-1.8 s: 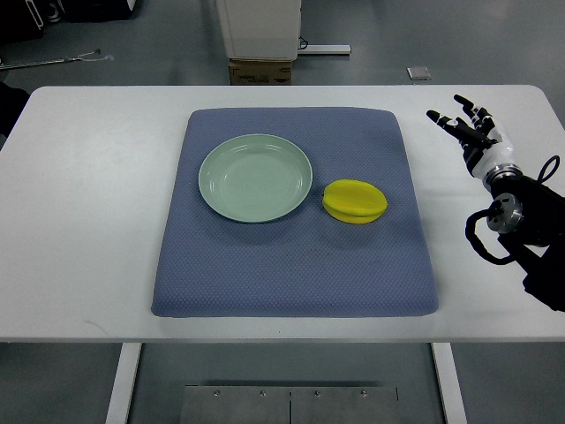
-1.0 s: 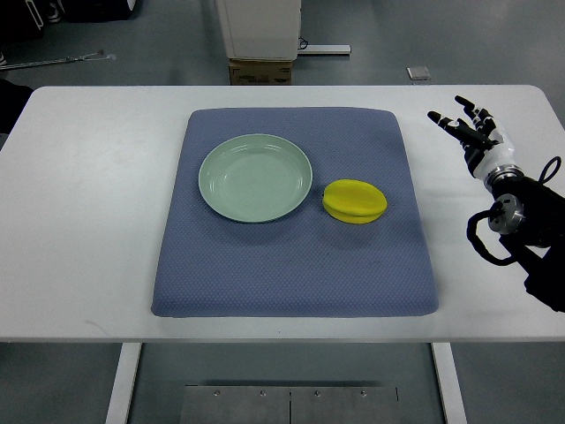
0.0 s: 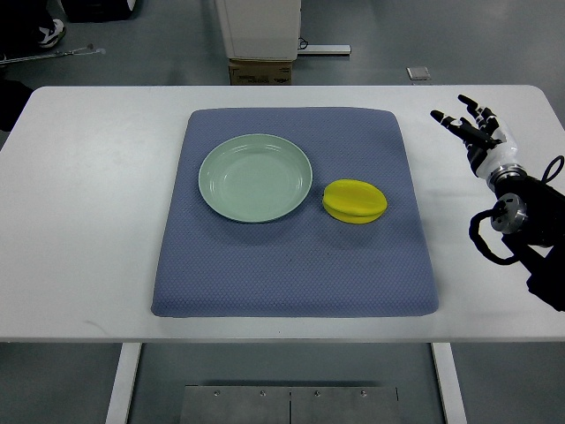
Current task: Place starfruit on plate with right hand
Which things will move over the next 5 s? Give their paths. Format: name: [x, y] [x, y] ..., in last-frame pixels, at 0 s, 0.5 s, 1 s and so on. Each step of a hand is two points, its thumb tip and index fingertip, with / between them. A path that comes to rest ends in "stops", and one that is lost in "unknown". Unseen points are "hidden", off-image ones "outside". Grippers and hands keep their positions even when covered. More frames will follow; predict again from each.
black and white robot hand: [431, 112]/[458, 96] [430, 113]/[457, 97] [430, 113]/[457, 95] [422, 117]/[447, 94] [405, 127]/[425, 96] [386, 143]/[400, 103] [367, 165]/[372, 117] [353, 182]/[350, 131] [343, 202]/[332, 151] [336, 217]/[321, 167] [336, 222]/[321, 173]

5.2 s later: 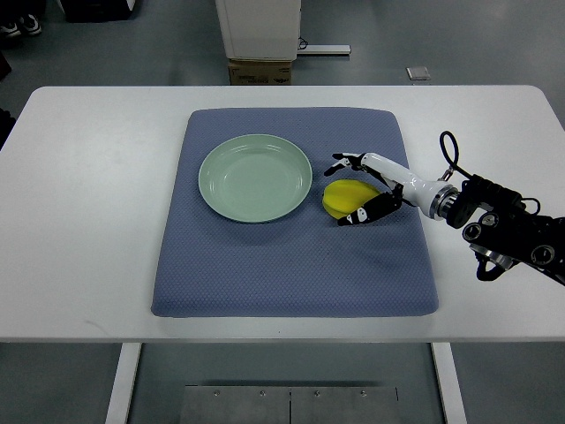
yellow starfruit: [355, 201] [354, 202] [353, 199] [348, 177] [332, 133] [282, 123] [242, 149] [258, 162] [274, 174] [277, 184] [274, 187]
black and white robot hand: [338, 223]/[324, 174] [337, 217]/[325, 177] [335, 209]/[326, 177] [330, 187]/[321, 154] [312, 145]/[303, 108] [263, 136]/[252, 99] [224, 162]/[210, 127] [239, 174]/[228, 141] [254, 185]/[245, 155] [263, 196]/[252, 161] [263, 197]/[249, 154]

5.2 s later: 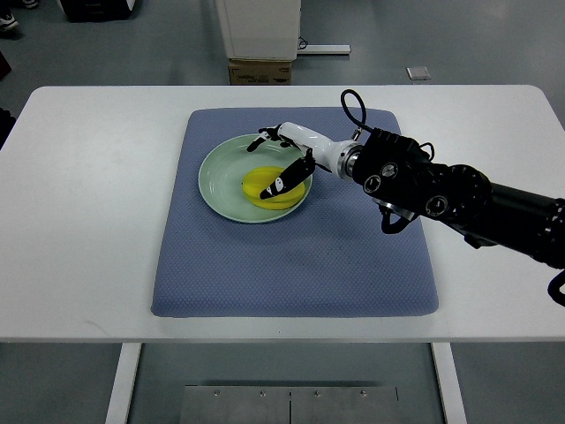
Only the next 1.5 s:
black and white robot hand: [260, 196]/[247, 150] [306, 165]/[301, 119] [348, 133]/[360, 93] [377, 114]/[400, 85]

